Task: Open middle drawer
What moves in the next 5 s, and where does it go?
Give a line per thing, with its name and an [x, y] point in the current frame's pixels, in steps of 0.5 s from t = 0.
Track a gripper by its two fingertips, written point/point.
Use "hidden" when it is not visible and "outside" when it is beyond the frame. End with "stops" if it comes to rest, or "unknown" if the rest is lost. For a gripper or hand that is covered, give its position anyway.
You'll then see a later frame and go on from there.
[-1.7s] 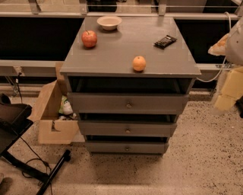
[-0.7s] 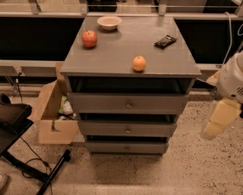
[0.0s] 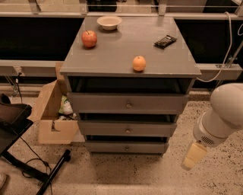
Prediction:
robot gripper: [185, 168]/[185, 160] [178, 167]/[178, 160] [168, 164]/[168, 157] [155, 160]/[156, 154] [151, 155]/[152, 149] [151, 150]/[152, 145] [151, 147]/[152, 142] [152, 145]/[152, 140] [152, 144]/[153, 140] stops

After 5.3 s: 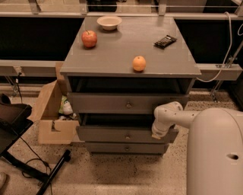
grey wooden drawer: [128, 128] [128, 130] [128, 130] [128, 131] [128, 132] [127, 133] [127, 136] [128, 139] stops
robot gripper: [153, 143]/[154, 139] [154, 145]/[154, 140] [154, 145]/[154, 141] [153, 148]/[153, 142] [151, 152]/[152, 146] [151, 156]/[152, 150] [150, 165]/[151, 158] [152, 162]/[152, 157] [152, 164]/[152, 159] [151, 166]/[151, 160] [148, 170]/[149, 164]

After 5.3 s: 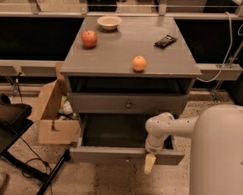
robot gripper: [147, 173]/[148, 166] [148, 174]/[149, 168] [150, 173]/[151, 166] [151, 172]/[152, 166] [151, 171]/[151, 166] [151, 171]/[152, 166] [151, 172]/[152, 166] [150, 179]/[150, 173] [149, 183]/[150, 176] [161, 177]/[162, 169] [180, 181]/[179, 173]

